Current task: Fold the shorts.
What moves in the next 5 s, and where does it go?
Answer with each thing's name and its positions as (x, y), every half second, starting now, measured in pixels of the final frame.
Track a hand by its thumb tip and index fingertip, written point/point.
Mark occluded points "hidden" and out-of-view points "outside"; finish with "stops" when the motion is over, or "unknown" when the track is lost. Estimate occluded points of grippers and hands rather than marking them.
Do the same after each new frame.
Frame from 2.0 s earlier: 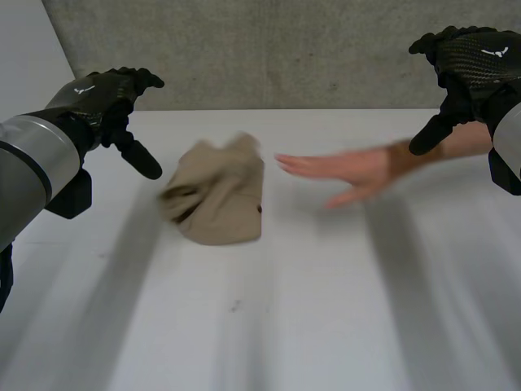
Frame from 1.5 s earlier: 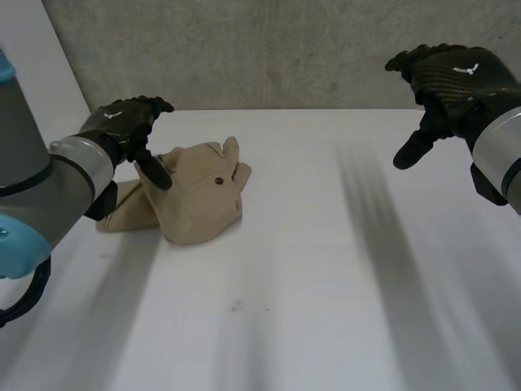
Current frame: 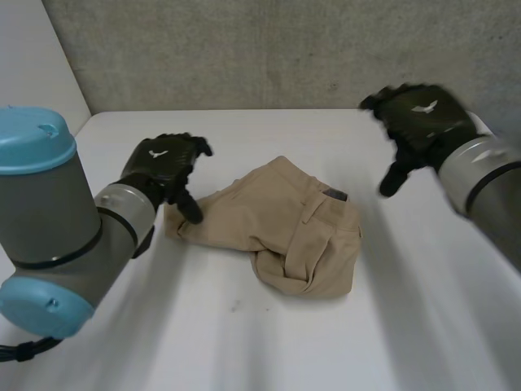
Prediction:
khaki shorts: (278, 226) (276, 225) (253, 226) (238, 250) (252, 245) (265, 240) (267, 156) (268, 73) (260, 159) (276, 194) (281, 208)
left robot hand: (198, 219)/(211, 153) (193, 221)/(198, 195) (199, 169)/(204, 138) (205, 177)/(213, 133) (182, 215)/(191, 181) (160, 253)/(169, 228) outside outside (147, 174)/(153, 151) (159, 224)/(165, 200) (163, 246)/(170, 221)
right robot hand: (384, 192)/(361, 107) (344, 238)/(317, 194) (338, 249)/(309, 209) (338, 269)/(315, 230) (351, 260)/(334, 224) (365, 251)/(353, 218) (386, 167)/(375, 140) (407, 84)/(396, 63) (377, 186)/(361, 149) (369, 247)/(353, 208) (371, 277)/(355, 239)

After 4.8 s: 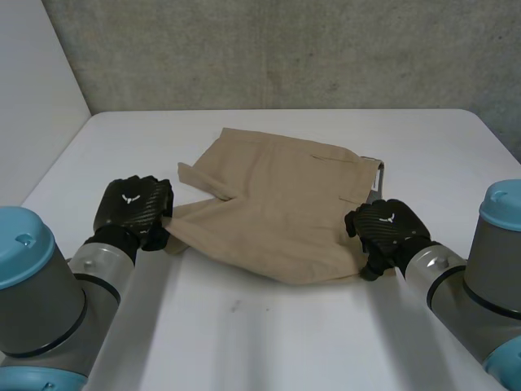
khaki shorts: (282, 209) (281, 207) (287, 292) (294, 254) (298, 231) (298, 230) (299, 227) (298, 229) (303, 232) (313, 237) (320, 242)
left robot hand: (163, 243)/(169, 218) (163, 252)/(170, 226) (160, 389)/(168, 384) (193, 262)/(204, 244) (216, 188)/(231, 156) (219, 190)/(238, 140) (220, 199)/(239, 145) (206, 222)/(223, 156) (194, 237)/(209, 163) (186, 245)/(202, 169) (184, 250)/(200, 173)
right robot hand: (366, 275)/(351, 234) (377, 279)/(361, 248) (457, 372)/(402, 316) (431, 277)/(403, 236) (409, 223)/(394, 187) (385, 217)/(373, 166) (385, 198)/(382, 141) (403, 247)/(396, 195) (397, 260)/(379, 213) (372, 240)/(343, 194) (352, 224)/(316, 178)

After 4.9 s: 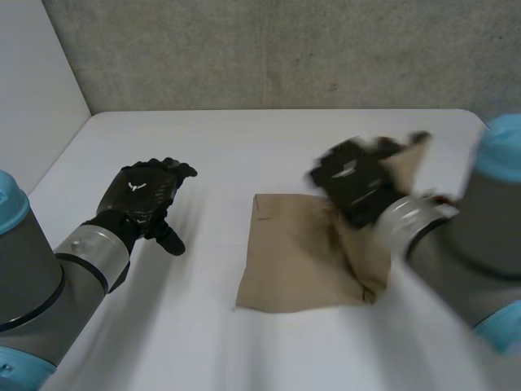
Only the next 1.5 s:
khaki shorts: (322, 240) (312, 247) (303, 253) (297, 257)
left robot hand: (179, 251)/(195, 173) (204, 247)/(216, 170) (230, 243)/(237, 167) (245, 241)/(250, 165)
right robot hand: (352, 223)/(314, 179) (353, 226)/(322, 171) (354, 228)/(329, 164) (354, 230)/(334, 159)

